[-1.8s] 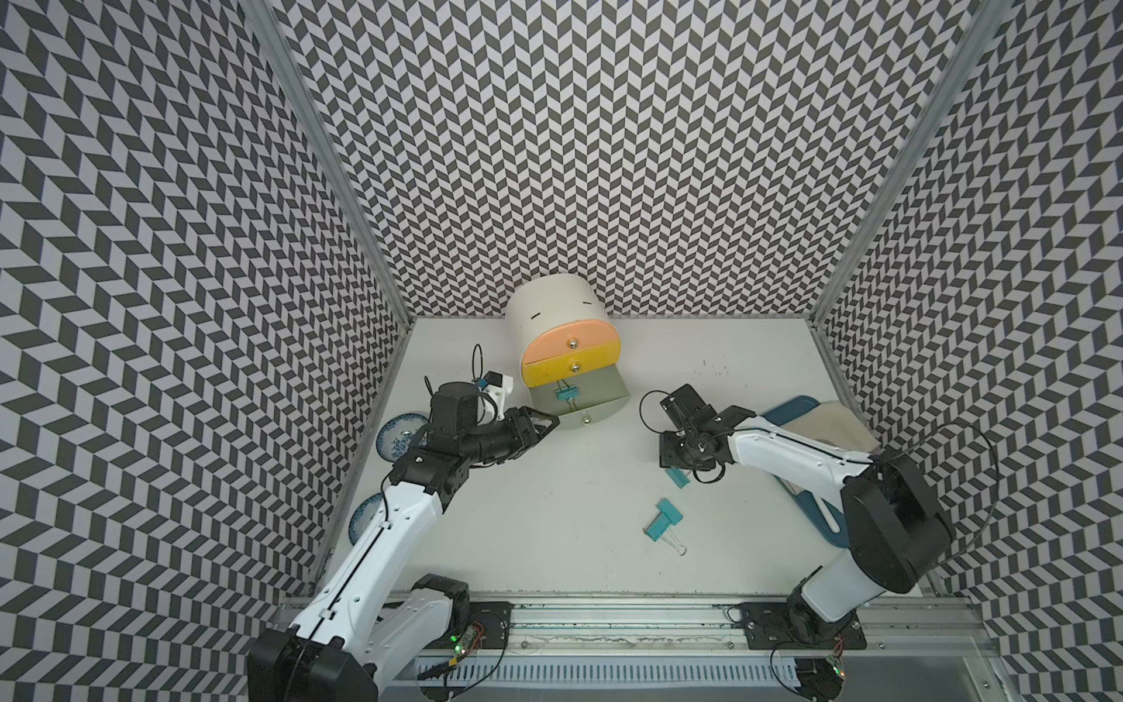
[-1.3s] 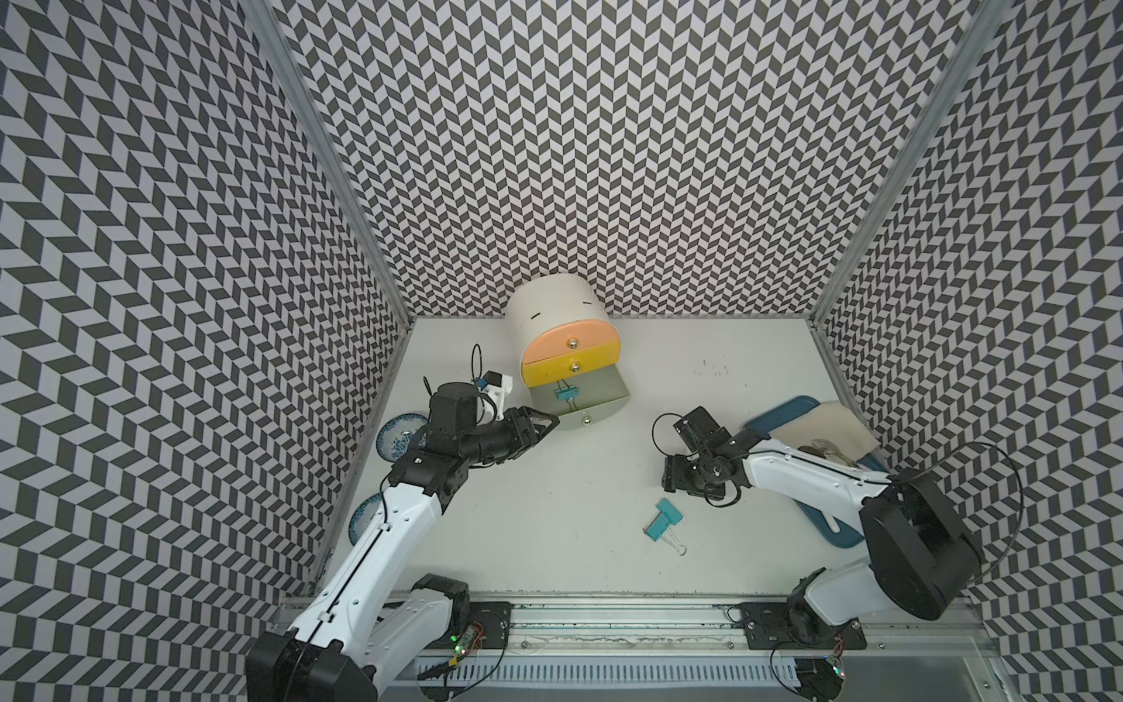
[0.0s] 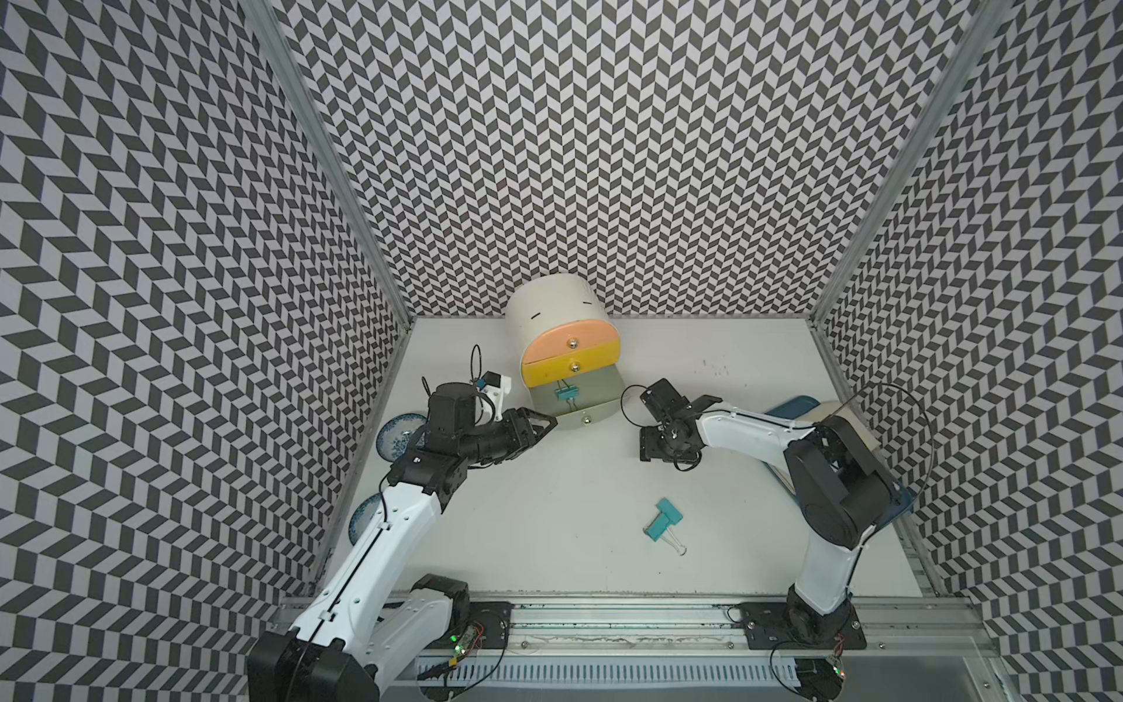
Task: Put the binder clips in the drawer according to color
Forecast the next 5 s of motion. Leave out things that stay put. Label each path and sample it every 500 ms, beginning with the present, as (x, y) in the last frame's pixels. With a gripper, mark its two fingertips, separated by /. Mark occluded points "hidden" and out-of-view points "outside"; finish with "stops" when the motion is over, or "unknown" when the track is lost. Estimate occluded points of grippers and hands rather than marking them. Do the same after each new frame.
teal binder clip: hidden hidden hidden hidden (612, 388) (581, 393) stops
robot's right gripper: (644, 453)/(675, 455) (643, 438)/(670, 440) (655, 447)/(678, 448) (641, 398)/(664, 400) (603, 368)/(626, 371) (601, 372)/(629, 375) (633, 426)/(661, 427) (627, 502)/(653, 495) (635, 522)/(662, 513) (639, 524)/(668, 514) (632, 541)/(659, 528)

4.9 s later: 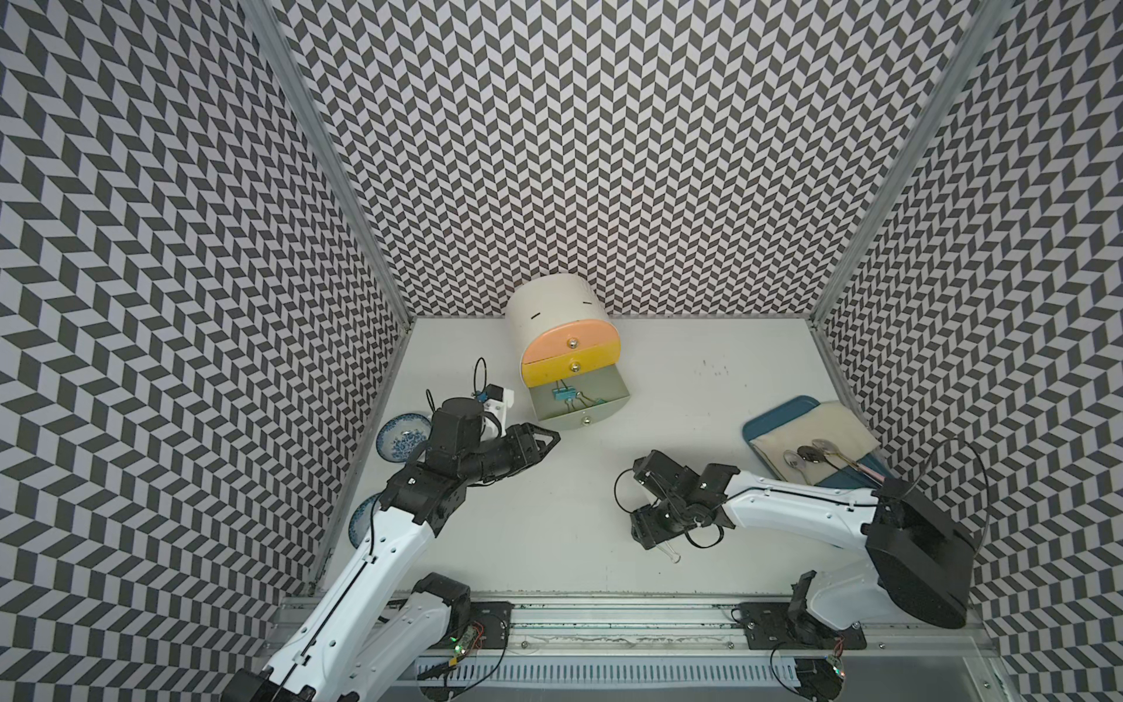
teal binder clip: (656, 541) (653, 548) (652, 551) (642, 532) (623, 477) (605, 383) (605, 374) (582, 383) stops
robot's left gripper: (545, 444)/(559, 437) (544, 446)/(557, 438) (542, 447)/(555, 440) (541, 449)/(554, 441) (541, 445)/(555, 437) (544, 437)/(558, 429) (546, 429)/(560, 421) (548, 425)/(562, 417) (573, 434)/(592, 429) (630, 466)/(655, 474) (666, 491)/(689, 512)
robot's right gripper: (633, 537)/(661, 525) (633, 552)/(659, 537) (634, 553)/(657, 539) (632, 551)/(654, 537) (605, 463)/(629, 456) (593, 371)/(614, 373) (597, 363)/(618, 367) (598, 368)/(623, 372) (646, 425)/(674, 429) (688, 456)/(721, 467) (716, 475)/(754, 489)

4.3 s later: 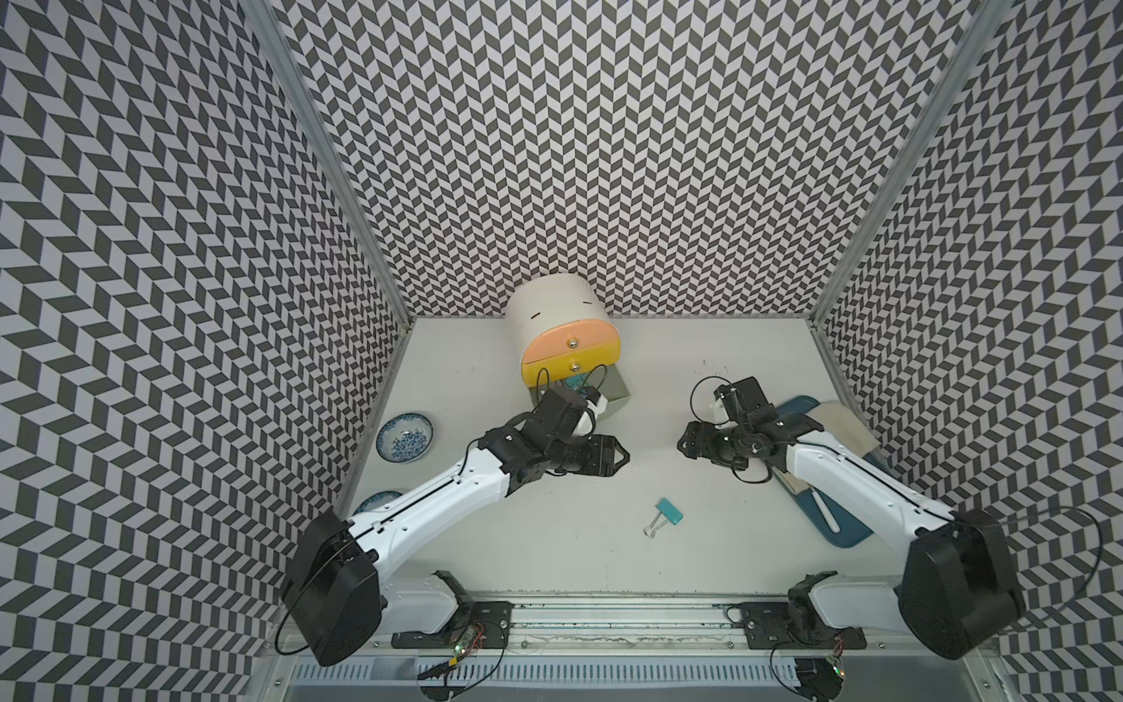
teal binder clip: (667, 514) (667, 514) (667, 514) (667, 514) (666, 514) (665, 514) hidden hidden hidden (587, 392) (586, 391)
robot's left gripper: (606, 456)/(629, 458) (657, 477)/(682, 494) (663, 493)/(685, 515) (665, 492)/(686, 515) (664, 499)/(685, 521) (662, 498)/(679, 515) (640, 411)/(662, 423) (589, 360)/(611, 369) (580, 344)/(612, 359) (540, 313)/(591, 321) (432, 366)/(491, 360)
robot's right gripper: (678, 446)/(709, 455) (707, 465)/(743, 477) (724, 484)/(762, 498) (728, 493)/(765, 506) (729, 495)/(767, 507) (729, 493)/(766, 505) (709, 476)/(743, 486) (693, 449)/(724, 457) (692, 449)/(726, 457) (696, 383)/(738, 392) (741, 339)/(794, 343)

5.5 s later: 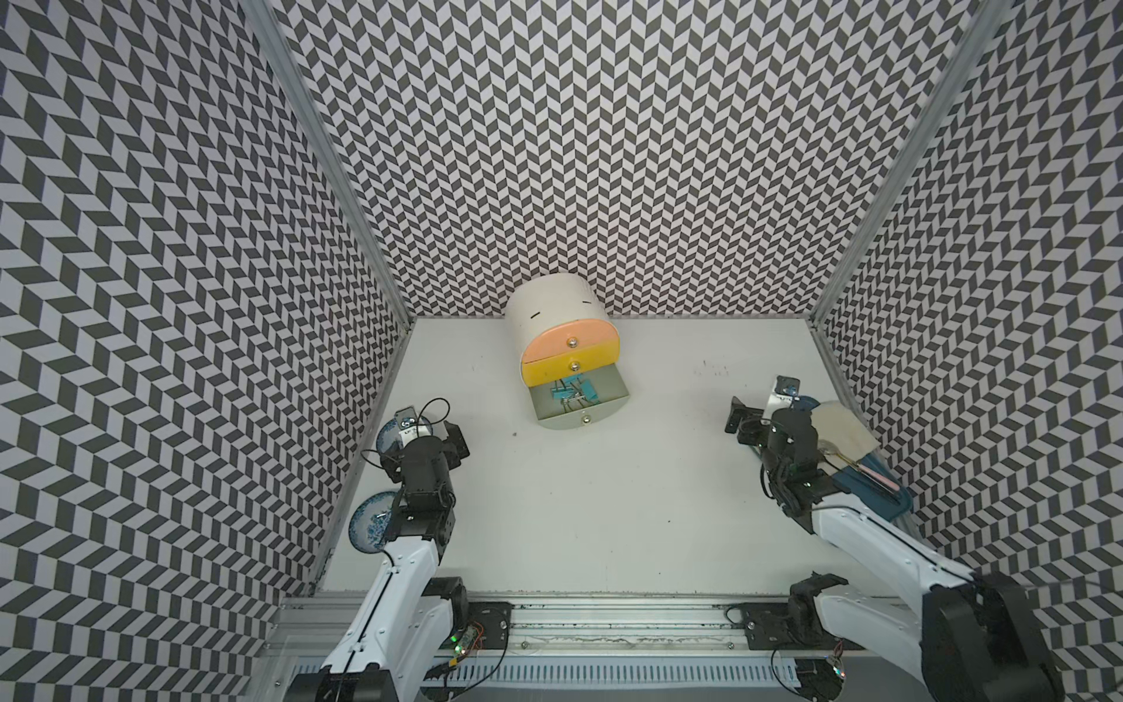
gray-green drawer: (579, 398) (579, 398) (579, 398) (580, 397) (582, 393) (578, 392) (581, 393) (581, 393) (578, 387) (575, 380) (573, 376)
robot's left gripper: (396, 444)/(443, 424) (475, 445)/(496, 427) (535, 443)/(535, 443) (547, 413)/(547, 413) (546, 394)/(546, 394) (530, 395)/(530, 395) (522, 406)/(523, 406) (519, 407)/(519, 407) (510, 416)/(510, 416) stops
robot's right gripper: (732, 399)/(778, 405) (650, 391)/(672, 394) (631, 416)/(632, 416) (618, 402)/(619, 402) (607, 400)/(608, 401) (584, 398)/(585, 398) (595, 407)/(595, 408) (595, 421)/(596, 421) (586, 399)/(586, 400) (581, 380)/(581, 381) (580, 378)/(581, 379)

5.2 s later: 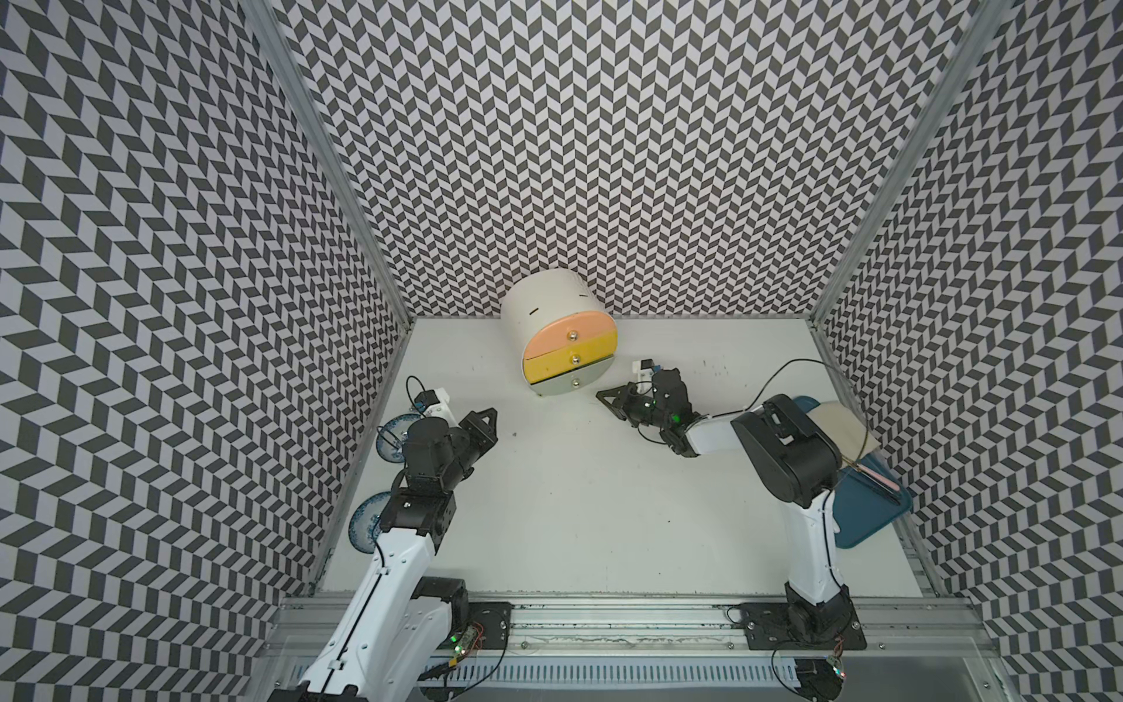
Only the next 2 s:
robot's left gripper: (491, 411)/(492, 410) (412, 412)/(433, 401) (407, 446)/(443, 431) (418, 425)/(458, 414) (445, 413)/(484, 408)
robot's right gripper: (598, 392)/(599, 393) (681, 355)/(697, 354) (744, 410)/(785, 413) (747, 400)/(793, 407) (748, 397)/(793, 403)

